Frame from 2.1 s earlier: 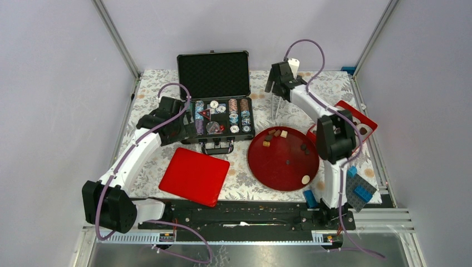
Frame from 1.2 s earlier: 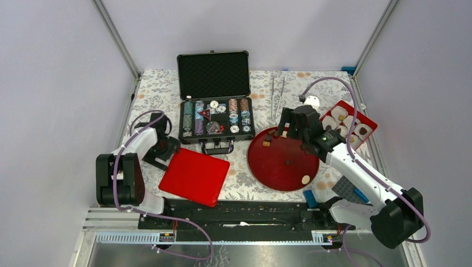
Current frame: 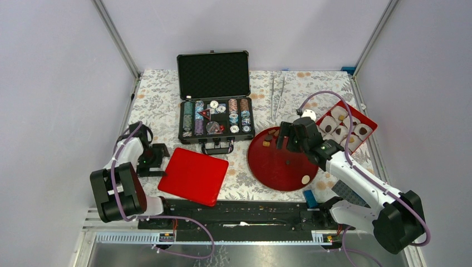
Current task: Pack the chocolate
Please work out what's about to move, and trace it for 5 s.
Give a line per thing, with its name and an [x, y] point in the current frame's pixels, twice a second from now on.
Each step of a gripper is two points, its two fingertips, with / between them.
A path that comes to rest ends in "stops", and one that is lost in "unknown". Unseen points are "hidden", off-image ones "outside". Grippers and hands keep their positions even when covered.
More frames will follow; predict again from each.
red square lid: [194, 176] [193, 176] [185, 175] [169, 167] [152, 146] [155, 114] [183, 112] [210, 113] [221, 116] [223, 117] [234, 117]
robot's left gripper: [166, 175]/[168, 157] [169, 175]/[169, 159] [163, 162]/[163, 159] [153, 146]/[153, 146] [139, 120]/[139, 120] [165, 93]/[165, 93] [201, 101]/[201, 101] [219, 111]/[219, 111] [232, 113]/[232, 113] [233, 115]/[234, 115] [226, 116]/[240, 115]
robot's right gripper: [277, 141]/[296, 144] [279, 147]/[298, 149] [280, 148]/[299, 150] [281, 148]/[300, 150] [281, 148]/[300, 150] [274, 123]/[294, 125] [271, 103]/[283, 107] [228, 88]/[247, 91] [224, 95]/[244, 96] [225, 101]/[231, 101] [236, 101]/[238, 101]

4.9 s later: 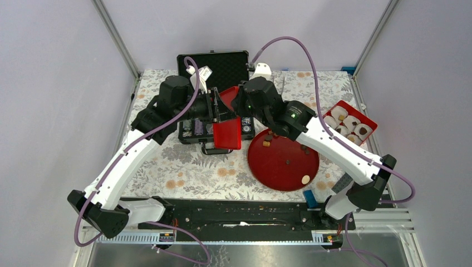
red square lid: [227, 118] [290, 111] [353, 104] [365, 110] [360, 119] [354, 126] [347, 128] [343, 131] [341, 134] stops
robot's left gripper: [231, 116]/[237, 115] [214, 109]/[232, 112] [211, 103]/[231, 107] [219, 106]/[237, 110] [224, 109]/[241, 114] [232, 120]/[247, 121] [235, 120]/[249, 122] [234, 122]/[247, 123] [234, 122]/[247, 121] [237, 122]/[249, 119] [252, 113]/[264, 110]
robot's right gripper: [232, 103]/[234, 103] [262, 94]/[264, 94] [336, 87]/[338, 87] [346, 97]/[347, 97] [339, 101]/[340, 101] [334, 120]/[335, 119] [325, 130]/[325, 129] [321, 132]/[322, 131] [321, 140]/[326, 131] [318, 142]/[330, 126] [314, 142]/[331, 126]

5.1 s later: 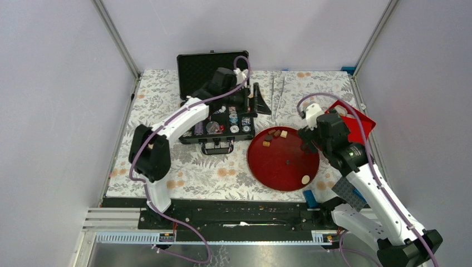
red square lid: [339, 136] [338, 136] [339, 135] [337, 133] [331, 128] [324, 121] [319, 116] [319, 114] [319, 112] [320, 107] [324, 102]
red chocolate box: [341, 131] [341, 131] [341, 131] [338, 129] [333, 125] [323, 118] [316, 114] stops
robot's left gripper: [258, 116]/[271, 112] [287, 130]/[303, 127] [294, 125]/[311, 126] [289, 123]/[307, 126] [284, 117]/[301, 120] [284, 116]/[301, 118] [281, 117]/[298, 119] [282, 118]/[299, 121] [281, 119]/[298, 122] [281, 115]/[298, 117] [276, 106]/[293, 106]
robot's right gripper: [315, 138]/[335, 125] [349, 128]/[370, 141] [356, 126]/[370, 144] [359, 122]/[371, 139] [346, 116]/[356, 131] [332, 104]/[343, 117] [336, 105]/[348, 119] [333, 117]/[338, 129] [336, 119]/[336, 121] [336, 117]/[336, 118] [338, 112]/[339, 114]

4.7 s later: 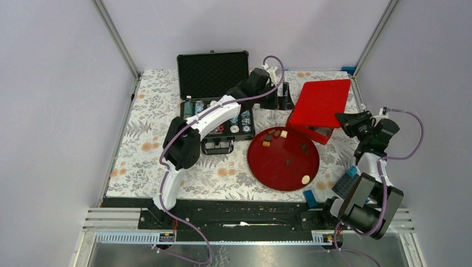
red square lid: [321, 104] [327, 99] [322, 105] [318, 111] [317, 113] [317, 113] [315, 111] [315, 111] [315, 110] stops
robot's right gripper: [336, 114]/[337, 115] [340, 111]/[340, 112] [335, 117]/[335, 118] [332, 121]/[332, 123] [333, 118]/[333, 128] [333, 123]/[338, 135] [324, 122]/[327, 132] [325, 118]/[326, 128] [323, 120]/[323, 121] stops

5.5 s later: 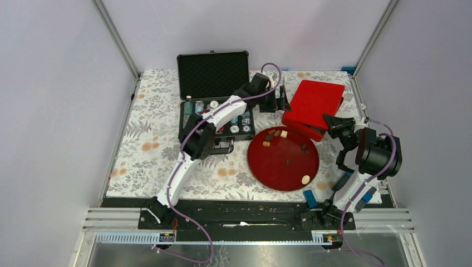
robot's left gripper: [275, 111]/[290, 109] [276, 113]/[291, 110] [285, 112]/[291, 111] [286, 110]/[289, 110] [290, 110]/[293, 110] [290, 112]/[293, 111] [290, 112]/[294, 111] [290, 113]/[294, 113] [288, 115]/[294, 114] [286, 110]/[295, 108] [283, 109]/[292, 107]
robot's right gripper: [324, 114]/[324, 115] [322, 116]/[322, 117] [323, 114]/[322, 119] [324, 110]/[325, 120] [329, 113]/[336, 126] [329, 123]/[338, 137] [330, 120]/[336, 130] [327, 120]/[328, 124] [328, 118]/[329, 120] [331, 113]/[332, 114] [329, 101]/[329, 102]

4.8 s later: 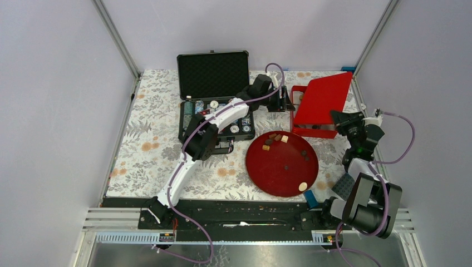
red square lid: [323, 100] [318, 97] [314, 94] [314, 98] [314, 101] [315, 103] stops
robot's left gripper: [285, 110]/[294, 109] [280, 105]/[290, 103] [279, 102]/[290, 99] [282, 104]/[293, 101] [286, 114]/[296, 112] [288, 115]/[297, 112] [288, 117]/[297, 114] [288, 117]/[297, 114] [288, 117]/[297, 115] [292, 120]/[301, 117] [293, 121]/[302, 119]
robot's right gripper: [331, 110]/[332, 111] [328, 98]/[328, 99] [333, 100]/[332, 101] [331, 108]/[331, 109] [332, 110]/[331, 111] [332, 113]/[331, 114] [336, 107]/[332, 117] [338, 111]/[335, 122] [344, 115]/[349, 128] [334, 109]/[346, 120] [331, 111]/[344, 123]

